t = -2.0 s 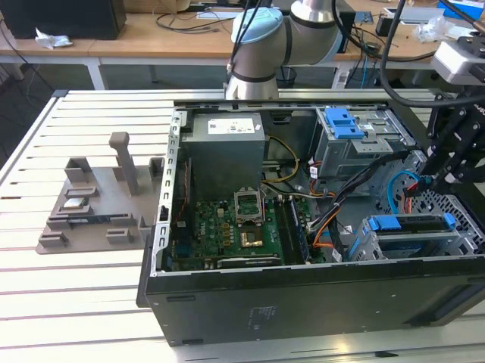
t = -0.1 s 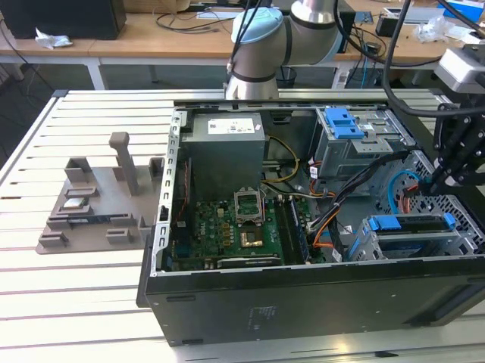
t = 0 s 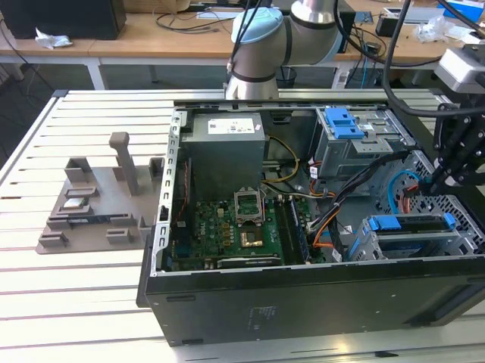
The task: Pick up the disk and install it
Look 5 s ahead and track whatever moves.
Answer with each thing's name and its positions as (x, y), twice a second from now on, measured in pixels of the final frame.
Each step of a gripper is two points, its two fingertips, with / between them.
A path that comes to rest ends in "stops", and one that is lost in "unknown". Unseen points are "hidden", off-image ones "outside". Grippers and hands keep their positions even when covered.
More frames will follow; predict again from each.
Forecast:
power cable with red and orange wires: (410, 197) (411, 201) (413, 202) (414, 204) stops
black robot gripper: (419, 191)/(424, 195) (422, 198)/(427, 203) (424, 203)/(428, 208) (423, 207)/(428, 213) (421, 211)/(425, 216) (419, 213)/(424, 219) stops

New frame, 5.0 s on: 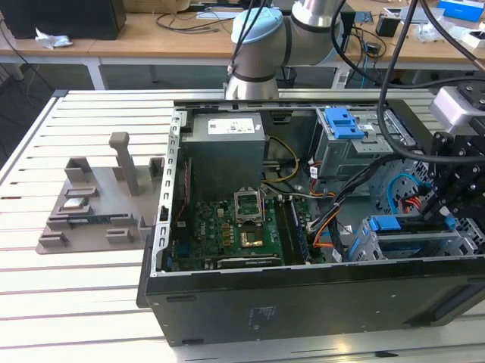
black robot gripper: (419, 216)/(424, 222) (421, 210)/(428, 220) (425, 200)/(434, 211) (432, 185)/(440, 194) (437, 180)/(445, 190) (440, 177)/(448, 188) (439, 175)/(450, 190) (438, 173)/(451, 191) (432, 177)/(444, 193) (425, 182)/(434, 195) (418, 188)/(425, 196)

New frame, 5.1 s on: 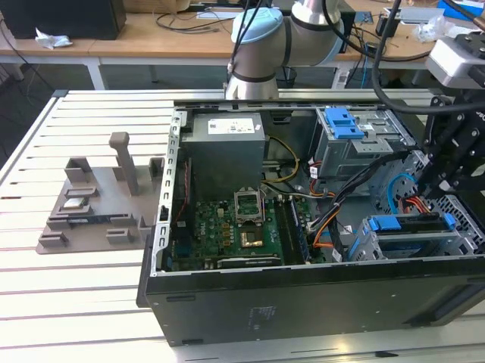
blue SATA cable: (402, 188) (401, 189) (401, 191) (400, 195) stops
black robot gripper: (417, 189)/(423, 197) (416, 189)/(421, 195) (414, 196)/(418, 201) (411, 207)/(416, 213) (411, 210)/(415, 215) (410, 213)/(414, 218) (409, 215)/(414, 220) (408, 216)/(412, 221) (407, 213)/(413, 223) (412, 204)/(419, 213) (418, 194)/(426, 203)

